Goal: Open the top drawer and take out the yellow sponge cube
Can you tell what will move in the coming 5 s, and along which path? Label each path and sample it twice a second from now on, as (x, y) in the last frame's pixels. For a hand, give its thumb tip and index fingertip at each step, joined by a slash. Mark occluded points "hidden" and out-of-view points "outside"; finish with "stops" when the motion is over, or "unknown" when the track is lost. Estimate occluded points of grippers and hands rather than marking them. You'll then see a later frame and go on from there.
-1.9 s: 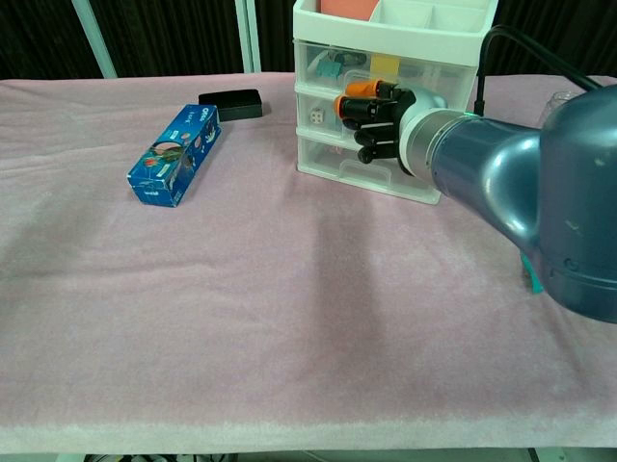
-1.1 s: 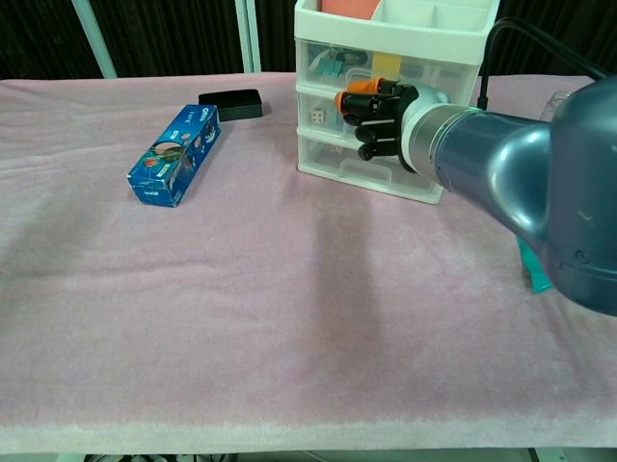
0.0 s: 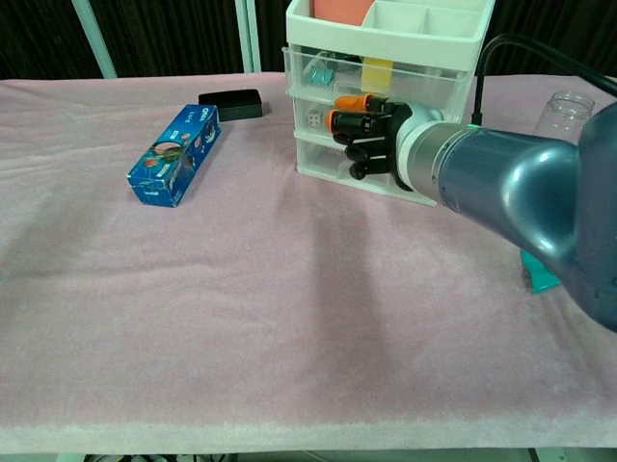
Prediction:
clear plastic top drawer: (379, 78) (384, 76) (384, 76) (384, 76) (384, 76) (385, 75) (383, 81) (379, 90) (376, 98) (371, 107) (368, 116)
yellow sponge cube: (377, 74) (380, 74) (380, 74) (380, 74) (380, 74) (382, 73) (381, 78) (377, 83) (374, 91) (368, 101) (364, 111)
teal binder clip: (322, 70) (327, 70) (327, 70) (327, 70) (327, 70) (329, 69) (325, 74) (319, 82) (314, 92) (307, 104) (302, 116)
green toy vehicle: (339, 56) (343, 57) (343, 57) (343, 57) (343, 57) (344, 56) (340, 59) (335, 66) (329, 73) (323, 83) (318, 92)
robot hand with orange fingertips: (329, 116)/(336, 103) (317, 133)/(318, 117) (333, 93)/(322, 64) (383, 80)/(365, 43) (394, 91)/(376, 55) (399, 94)/(378, 60) (395, 90)/(378, 71) (392, 94)/(374, 84) (389, 100)/(371, 94) (384, 107)/(365, 102) (379, 115)/(361, 113)

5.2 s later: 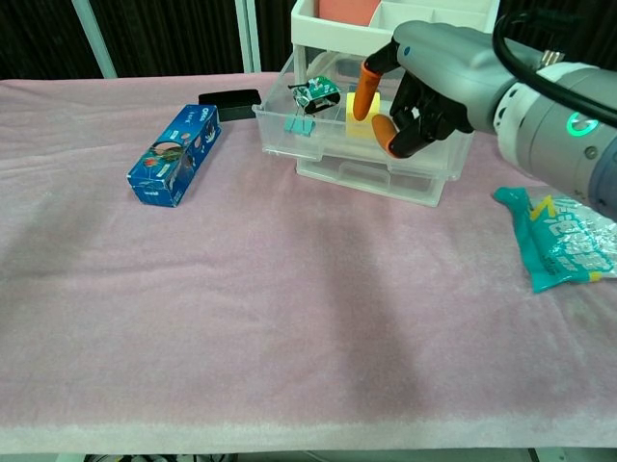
yellow sponge cube: (362, 115) (362, 115) (362, 115) (362, 115) (362, 115) (362, 116) (361, 116) (357, 107) (382, 57) (501, 18) (613, 95)
robot hand with orange fingertips: (377, 118)/(359, 117) (368, 114)/(347, 56) (380, 111)/(361, 26) (393, 105)/(375, 46) (384, 105)/(373, 66) (373, 122)/(363, 85) (370, 125)/(362, 95) (365, 108)/(356, 86) (396, 55)/(381, 42) (514, 16)/(501, 5) (615, 97)/(613, 69)

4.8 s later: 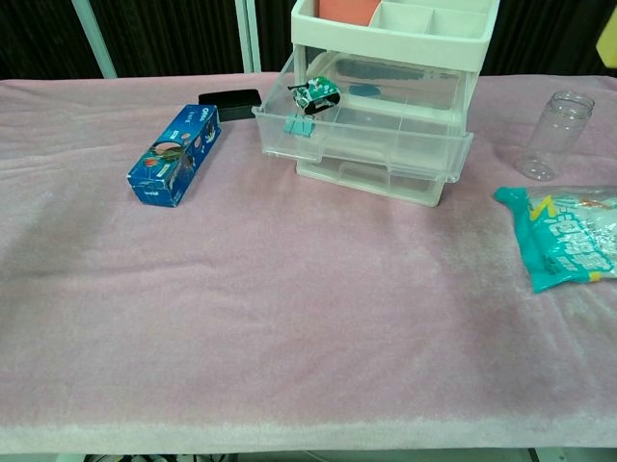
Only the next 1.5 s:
yellow sponge cube: (615, 40) (607, 178) (537, 252) (518, 276)
robot hand with orange fingertips: (615, 40)/(615, 13) (615, 181)/(606, 154) (555, 258)/(531, 230) (541, 287)/(515, 247)

